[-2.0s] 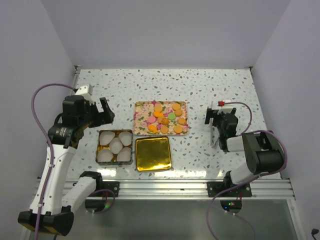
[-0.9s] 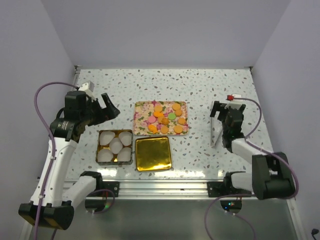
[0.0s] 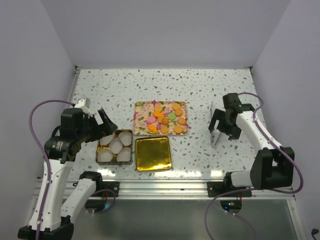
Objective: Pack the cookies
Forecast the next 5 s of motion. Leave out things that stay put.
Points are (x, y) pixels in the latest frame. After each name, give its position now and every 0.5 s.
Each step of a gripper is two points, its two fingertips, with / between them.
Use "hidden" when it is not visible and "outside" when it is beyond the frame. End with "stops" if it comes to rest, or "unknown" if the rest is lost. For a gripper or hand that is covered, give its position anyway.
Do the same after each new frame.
metal tongs: (217, 125) (217, 125) (217, 125) (215, 122) (203, 109) (188, 115) (175, 124) (172, 123) (171, 123) (161, 123) (136, 132)
round orange cookie: (165, 121) (165, 121) (165, 121) (165, 121) (165, 121) (165, 121) (165, 121) (165, 121) (164, 121) (154, 122) (126, 129)
robot's left gripper: (100, 132)/(116, 126) (96, 135)/(113, 129) (94, 136)/(112, 130) (94, 134)/(112, 129) (96, 132)/(114, 127) (96, 132)/(114, 127) (96, 133)/(113, 128) (95, 133)/(113, 128) (95, 133)/(114, 128) (96, 132)/(114, 128) (94, 127)/(113, 122)
robot's right gripper: (211, 132)/(229, 139) (207, 136)/(224, 141) (207, 131)/(222, 135) (213, 128)/(221, 130) (201, 115)/(209, 117) (186, 120)/(195, 121) (174, 127)/(183, 126) (170, 127)/(179, 127) (169, 127)/(176, 127) (165, 118)/(171, 117) (135, 136)/(141, 135)

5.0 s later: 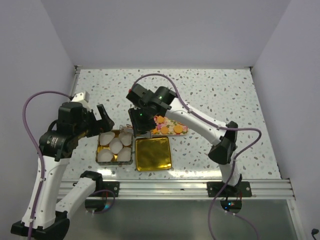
metal tongs: (136, 131) (132, 136) (132, 136) (146, 118) (157, 125) (158, 128) (158, 128) (154, 124) (141, 123) (127, 135) (116, 136)
round orange cookie: (126, 129) (124, 135) (127, 141) stops
orange fish-shaped cookie: (153, 128) (153, 128) (153, 128) (153, 128) (153, 128) hidden hidden hidden (132, 120) (117, 133) (106, 135)
robot's left gripper: (94, 127)/(113, 123) (92, 126)/(111, 121) (92, 125)/(111, 121) (92, 125)/(111, 121) (91, 125)/(111, 121) (91, 125)/(111, 120) (91, 125)/(110, 121) (91, 125)/(110, 120) (78, 120)/(99, 114) (81, 121)/(101, 114) (81, 122)/(101, 116)
robot's right gripper: (136, 135)/(143, 133) (130, 140)/(137, 138) (131, 139)/(140, 136) (143, 123)/(153, 121) (156, 129)/(165, 126) (157, 133)/(166, 129) (156, 134)/(165, 131) (155, 133)/(160, 131) (142, 126)/(148, 124) (122, 141)/(128, 139) (113, 139)/(119, 138)

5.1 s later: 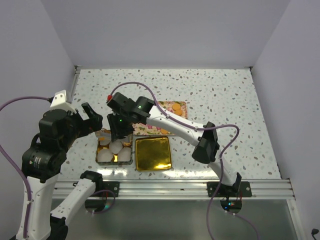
metal tongs: (113, 136) (114, 136) (124, 128) (151, 112) (162, 116) (166, 121) (166, 118) (147, 126) (124, 143) (124, 143) (135, 125)
orange swirl cookie: hidden hidden hidden (161, 120) hidden hidden hidden hidden (112, 143) (113, 148) (113, 148)
robot's right gripper: (113, 140)/(119, 138) (114, 139)/(122, 137) (117, 136)/(125, 134) (150, 116)/(158, 116) (165, 121)/(174, 119) (164, 126)/(174, 124) (165, 123)/(172, 122) (146, 130)/(153, 128) (125, 147)/(131, 145) (123, 148)/(132, 144) (132, 130)/(141, 128)

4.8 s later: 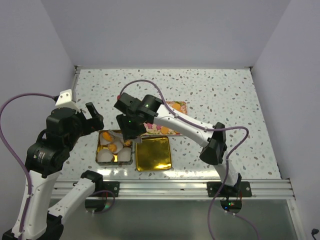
metal tongs: (125, 137) (148, 116) (156, 121) (157, 127) (155, 125) (148, 114) (116, 142) (113, 152) (113, 154) (116, 142) (149, 113)
round pink cookie: hidden (151, 119) hidden hidden hidden (141, 109) (103, 138) (102, 150) (106, 157) stops
robot's right gripper: (126, 139)/(135, 136) (151, 119)/(160, 117) (156, 128)/(165, 126) (155, 131)/(164, 128) (154, 130)/(161, 128) (147, 118)/(153, 117) (116, 145)/(123, 142) (113, 155)/(120, 153) (113, 159)/(122, 156) (116, 146)/(126, 143) (149, 115)/(160, 114)

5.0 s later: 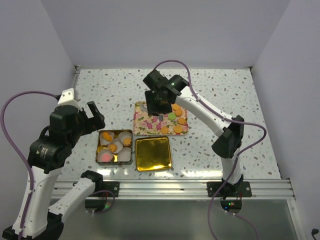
metal tongs: (151, 110) (158, 112) (161, 113) (162, 111) (143, 125) (128, 150) (131, 153) (130, 148) (155, 132) (209, 125) (216, 124)
orange fish-shaped cookie: hidden hidden hidden (158, 115) (136, 124) (118, 150) (122, 158) stops
robot's left gripper: (82, 122)/(103, 116) (83, 120)/(104, 114) (83, 119)/(104, 113) (83, 119)/(103, 113) (84, 121)/(104, 116) (82, 124)/(103, 118) (81, 125)/(102, 120) (81, 125)/(102, 120) (90, 125)/(109, 120) (110, 127)/(127, 123) (121, 122)/(139, 121)
robot's right gripper: (151, 115)/(161, 114) (157, 117)/(168, 115) (158, 118)/(167, 116) (160, 117)/(167, 116) (143, 127)/(151, 126) (126, 154)/(134, 151) (130, 158)/(139, 153) (130, 153)/(139, 148) (158, 129)/(169, 127) (204, 131)/(215, 132) (209, 128)/(219, 132)

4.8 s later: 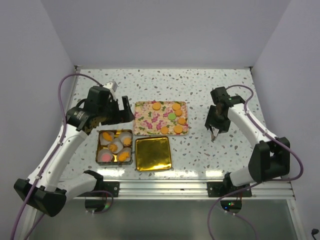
square tin with paper cups: (114, 147) (114, 147) (114, 147) (114, 147) (114, 147) (114, 147) (114, 147) (114, 147) (117, 147) (131, 142) (151, 132)
gold tin lid: (154, 154) (154, 154) (154, 154) (154, 154) (152, 148) (143, 132) (108, 114) (107, 116) (107, 119) (108, 119) (113, 119)
floral tray: (161, 118) (161, 118) (161, 118) (161, 118) (161, 117) (161, 116) (161, 116) (161, 116) (161, 116) (163, 114) (168, 104)
round orange cookie: (127, 142) (127, 142) hidden hidden hidden (127, 142) (127, 142) (127, 142) (129, 140) (143, 136) (163, 127)
orange fish-shaped cookie: (106, 136) hidden hidden hidden hidden hidden hidden hidden hidden hidden (150, 118)
orange swirl cookie: (113, 148) (113, 148) hidden hidden hidden (113, 148) (113, 148) (113, 148) (115, 147) (129, 142) (151, 132)
round pink cookie: (106, 157) (106, 157) hidden hidden hidden (106, 157) (106, 157) (106, 157) (109, 157) (123, 152) (141, 140)
orange fish-shaped cookie: (123, 156) (123, 156) (123, 156) (123, 156) (123, 156) (123, 156) (123, 156) (123, 156) (126, 155) (140, 150) (159, 141)
robot's left gripper: (117, 120)/(134, 118) (138, 136)/(156, 137) (153, 150)/(170, 153) (163, 157)/(177, 160) (171, 156)/(171, 156) (160, 128)/(160, 128) (121, 113)/(121, 113) (124, 115)/(124, 115) (123, 118)/(123, 118) (123, 119)/(123, 119) (127, 120)/(127, 120)
robot's right gripper: (209, 129)/(220, 132) (209, 129)/(222, 134) (208, 113)/(224, 120) (202, 111)/(219, 118) (201, 100)/(218, 108) (184, 102)/(200, 107) (135, 132)/(151, 134) (126, 143)/(139, 144) (132, 141)/(136, 141) (147, 136)/(149, 136) (168, 127)/(170, 128)

